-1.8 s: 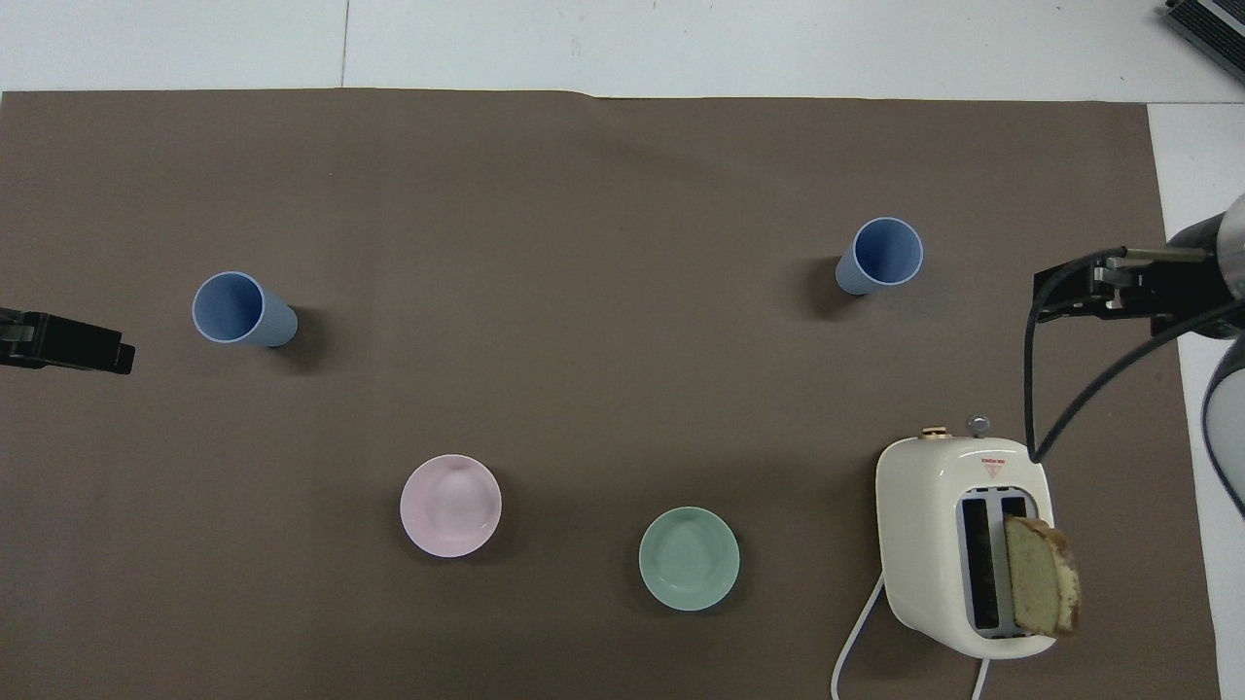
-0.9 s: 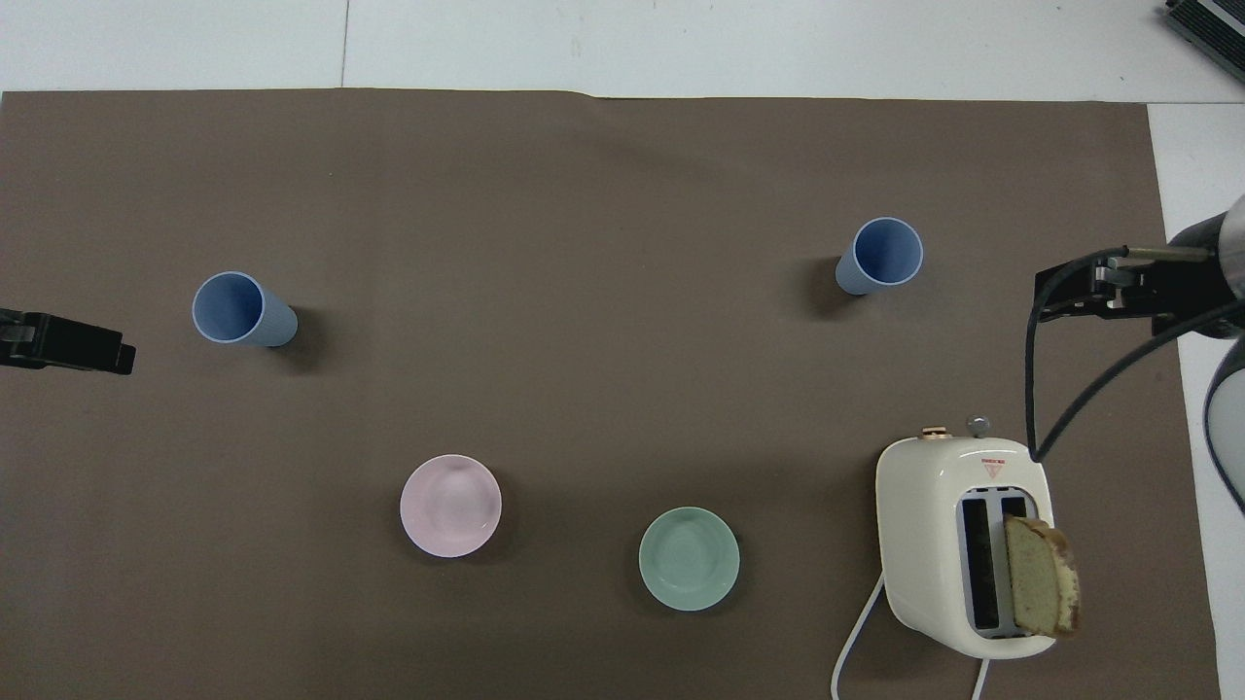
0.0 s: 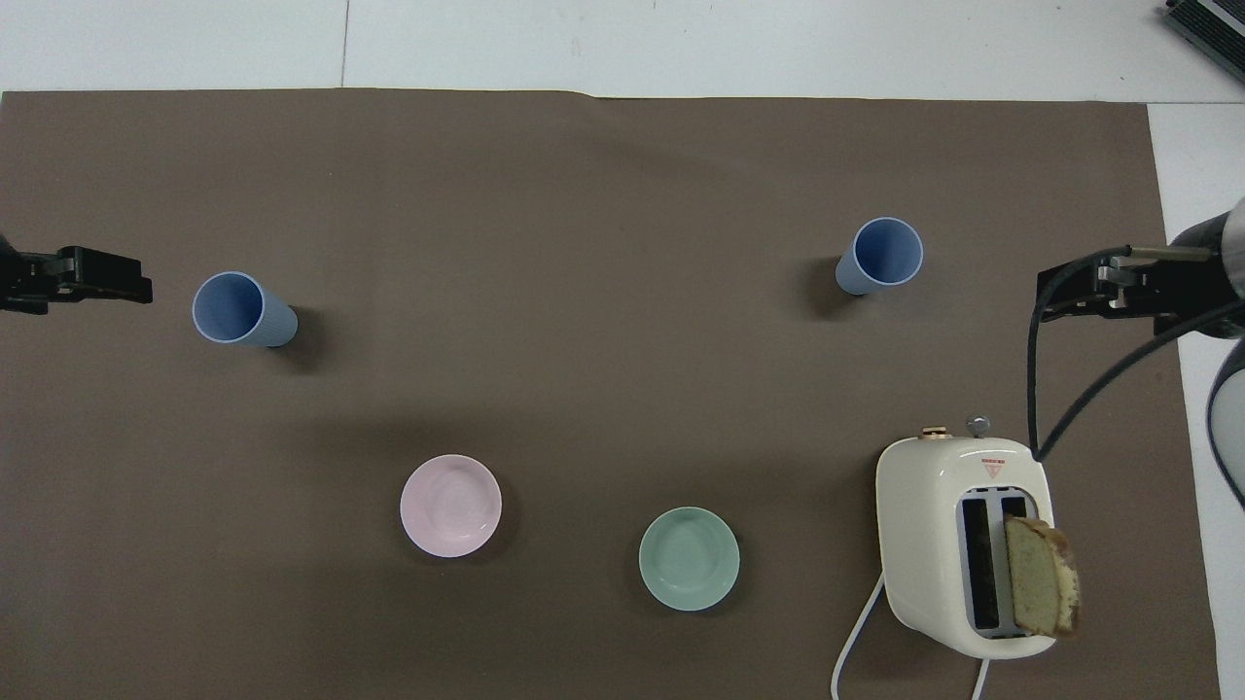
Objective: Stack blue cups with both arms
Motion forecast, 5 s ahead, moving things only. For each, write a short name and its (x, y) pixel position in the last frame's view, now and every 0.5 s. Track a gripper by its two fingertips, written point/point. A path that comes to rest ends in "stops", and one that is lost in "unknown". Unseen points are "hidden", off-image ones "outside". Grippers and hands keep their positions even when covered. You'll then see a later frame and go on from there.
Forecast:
blue cup: (241, 311) (241, 311) (241, 311) (245, 316) (237, 304) (227, 269) (410, 284) (504, 322) (574, 352) (566, 350) (563, 349)
robot's left gripper: (153, 276)/(60, 294) (193, 281)/(115, 303) (233, 308)/(162, 328) (234, 324)/(196, 335) (208, 310)/(205, 311) (192, 283)/(188, 284) (382, 299)/(378, 301) (534, 348)/(530, 349) (541, 360)/(537, 361) (535, 360)/(532, 361) (545, 356)/(520, 366)
robot's right gripper: (1155, 324)/(1044, 310) (1155, 324)/(1044, 311) (1155, 324)/(1044, 311) (1155, 325)/(1044, 311) (1155, 325)/(1044, 311) (1157, 325)/(1046, 311) (1161, 325)/(1050, 310) (1161, 325)/(1050, 310) (1161, 319)/(1050, 305) (1151, 300)/(1042, 287) (1131, 285)/(1028, 273)

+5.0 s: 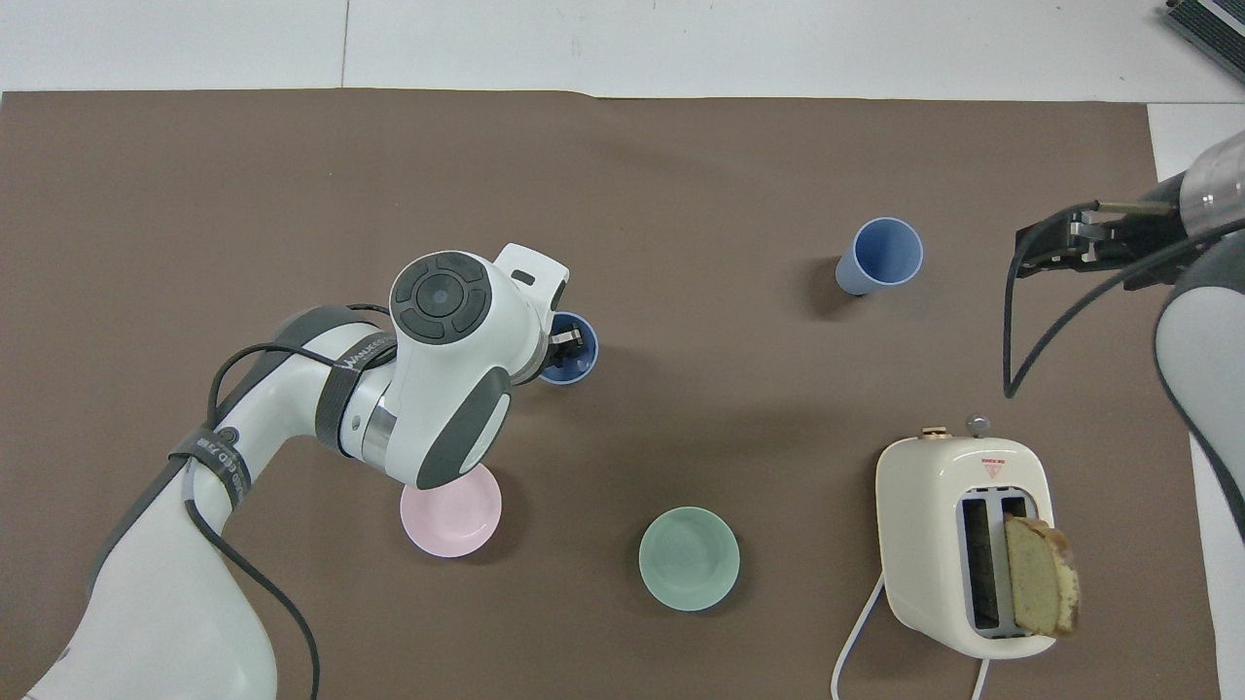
blue cup: (879, 257) (879, 257) (879, 257) (879, 257) (879, 257) (880, 257) (889, 253) (863, 233) (613, 336) (574, 335) (560, 329)
robot's left gripper: (548, 355)/(517, 367) (519, 312)/(448, 338) (360, 313)/(271, 330) (237, 339)/(143, 334) (112, 337)/(1, 332) (86, 347)/outside (76, 356)/outside (92, 364)/outside (114, 366)/outside stops
robot's right gripper: (1125, 279)/(1023, 268) (1031, 231)/(947, 222) (970, 218)/(897, 211) (949, 241)/(880, 236) (943, 249)/(886, 250) (920, 262)/(912, 262) (921, 236)/(917, 236) (818, 276)/(813, 276) (665, 340)/(661, 340) (622, 337)/(618, 337) (606, 335)/(602, 334)

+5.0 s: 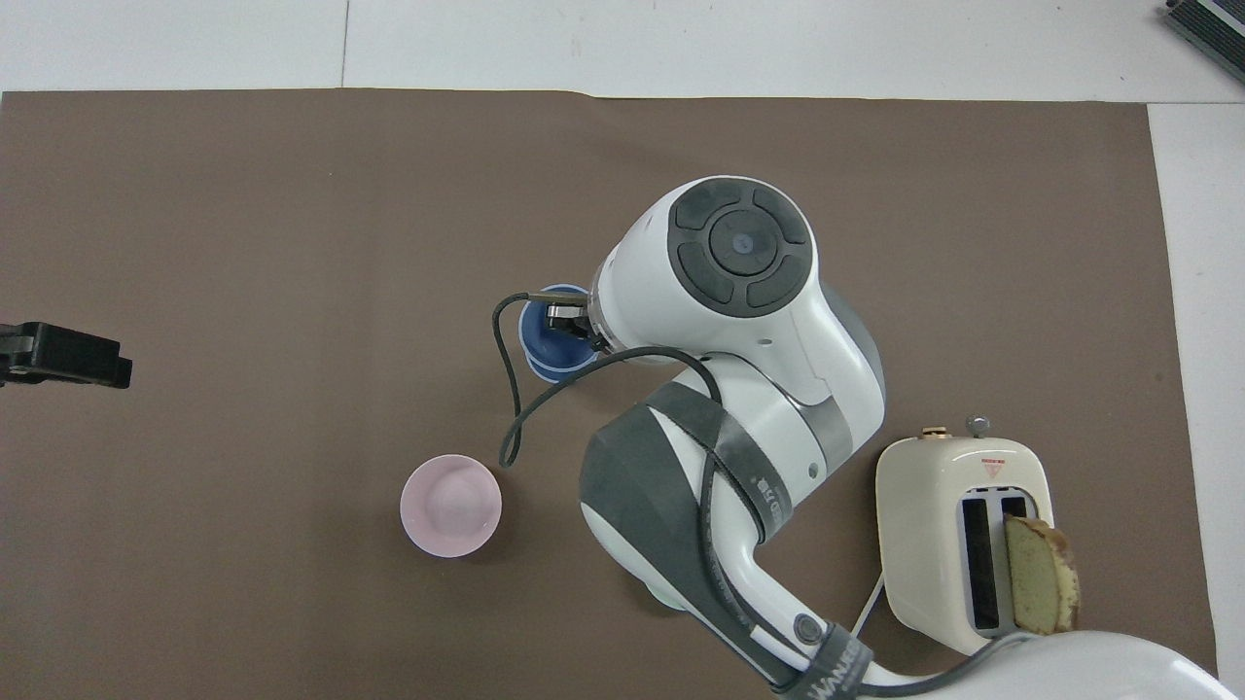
robot's right gripper: (606, 335)/(602, 334) (605, 335)/(600, 335) (596, 336)/(592, 335) (593, 346)/(584, 345) (637, 340)/(565, 330) (863, 299)/(766, 279) (1002, 304)/(895, 284) (1028, 297)/(920, 283) (1098, 297)/(987, 278) (1141, 313)/(1025, 301) (1159, 336)/(1044, 323)

